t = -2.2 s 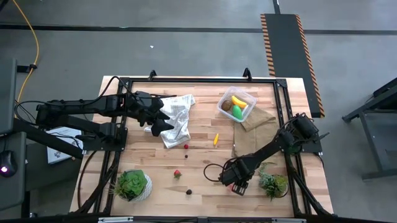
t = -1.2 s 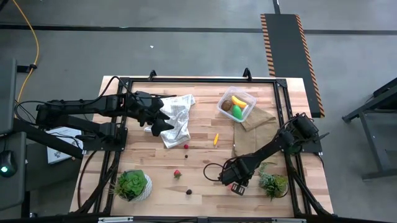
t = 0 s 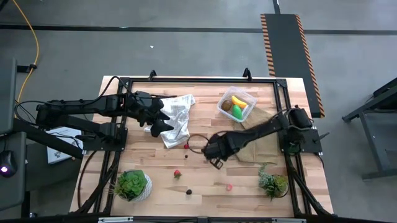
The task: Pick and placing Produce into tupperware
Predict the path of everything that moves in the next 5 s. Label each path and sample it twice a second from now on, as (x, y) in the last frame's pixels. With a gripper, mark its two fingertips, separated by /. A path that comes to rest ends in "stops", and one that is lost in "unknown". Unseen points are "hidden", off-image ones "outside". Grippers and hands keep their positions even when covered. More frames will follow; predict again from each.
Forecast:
robot's right gripper: (223, 153)/(225, 150) (226, 125)/(229, 122) (234, 101)/(237, 99) (235, 99)/(238, 98) (232, 104)/(234, 103) (232, 102)/(236, 100) (232, 102)/(236, 100) (225, 113)/(229, 111) (221, 150)/(226, 150) (224, 182)/(230, 183) (223, 185)/(229, 186)

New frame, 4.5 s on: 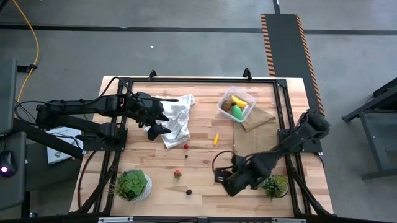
robot's right gripper: (224, 182)/(230, 183) (223, 185)/(229, 186) (227, 183)/(235, 184) (227, 186)/(234, 187) (226, 186)/(234, 188) (226, 185)/(233, 187) (226, 186)/(233, 187) (225, 186)/(232, 187) (227, 186)/(230, 187) (220, 183)/(223, 184) (222, 157)/(225, 157)

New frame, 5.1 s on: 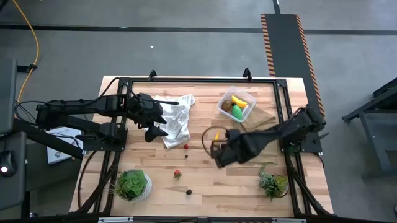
robot's left gripper: (167, 124)/(168, 134) (167, 124)/(168, 134) (166, 122)/(170, 132) (166, 120)/(170, 129) (166, 118)/(171, 126) (166, 116)/(171, 125) (166, 117)/(171, 127) (165, 112)/(171, 121) (169, 113)/(173, 124) (166, 118)/(168, 130) (167, 119)/(168, 131)
robot's right gripper: (224, 150)/(227, 150) (231, 116)/(235, 115) (238, 94)/(241, 93) (237, 103)/(240, 102) (233, 101)/(237, 100) (226, 101)/(231, 100) (212, 123)/(214, 119) (211, 127)/(216, 126) (215, 132)/(220, 133) (208, 134)/(214, 135) (212, 136)/(218, 138)

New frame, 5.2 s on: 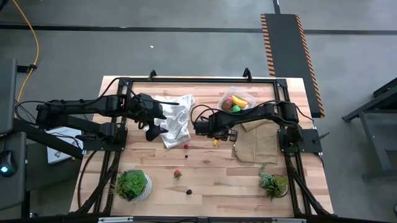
robot's right gripper: (215, 136)/(220, 137) (217, 133)/(222, 135) (214, 136)/(219, 138) (211, 134)/(214, 135) (214, 136)/(218, 137) (213, 139)/(218, 141) (214, 140)/(218, 141) (215, 141)/(217, 141) (212, 138)/(213, 139) (200, 123)/(201, 123) (211, 106)/(212, 106)

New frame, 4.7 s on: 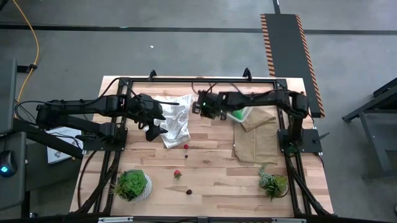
robot's left gripper: (165, 120)/(167, 132) (166, 117)/(169, 128) (166, 116)/(170, 126) (166, 115)/(170, 126) (166, 115)/(170, 126) (165, 115)/(170, 126) (162, 116)/(166, 126) (168, 133)/(167, 144) (181, 157)/(179, 168) (182, 161)/(179, 176) (179, 163)/(174, 177)
robot's right gripper: (201, 115)/(202, 115) (221, 105)/(222, 105) (234, 105)/(235, 105) (235, 102)/(236, 102) (233, 103)/(235, 103) (232, 104)/(234, 104) (227, 101)/(231, 100) (224, 114)/(226, 111) (233, 127)/(234, 123) (237, 133)/(238, 129) (241, 133)/(242, 129)

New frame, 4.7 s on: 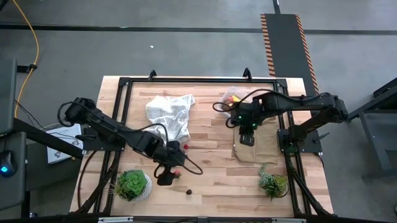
robot's left gripper: (181, 163)/(178, 178) (180, 164)/(174, 177) (180, 166)/(172, 177) (180, 167)/(174, 175) (180, 168)/(173, 178) (180, 171)/(173, 180) (181, 172)/(174, 180) (180, 172)/(175, 179) (179, 173)/(175, 178) (179, 173)/(175, 178) (184, 167)/(181, 172)
robot's right gripper: (240, 134)/(240, 130) (242, 131)/(243, 127) (244, 126)/(246, 122) (244, 126)/(246, 122) (244, 126)/(246, 122) (244, 125)/(246, 121) (244, 125)/(245, 121) (243, 124)/(245, 120) (243, 124)/(245, 120) (243, 124)/(244, 120) (242, 119)/(244, 115)

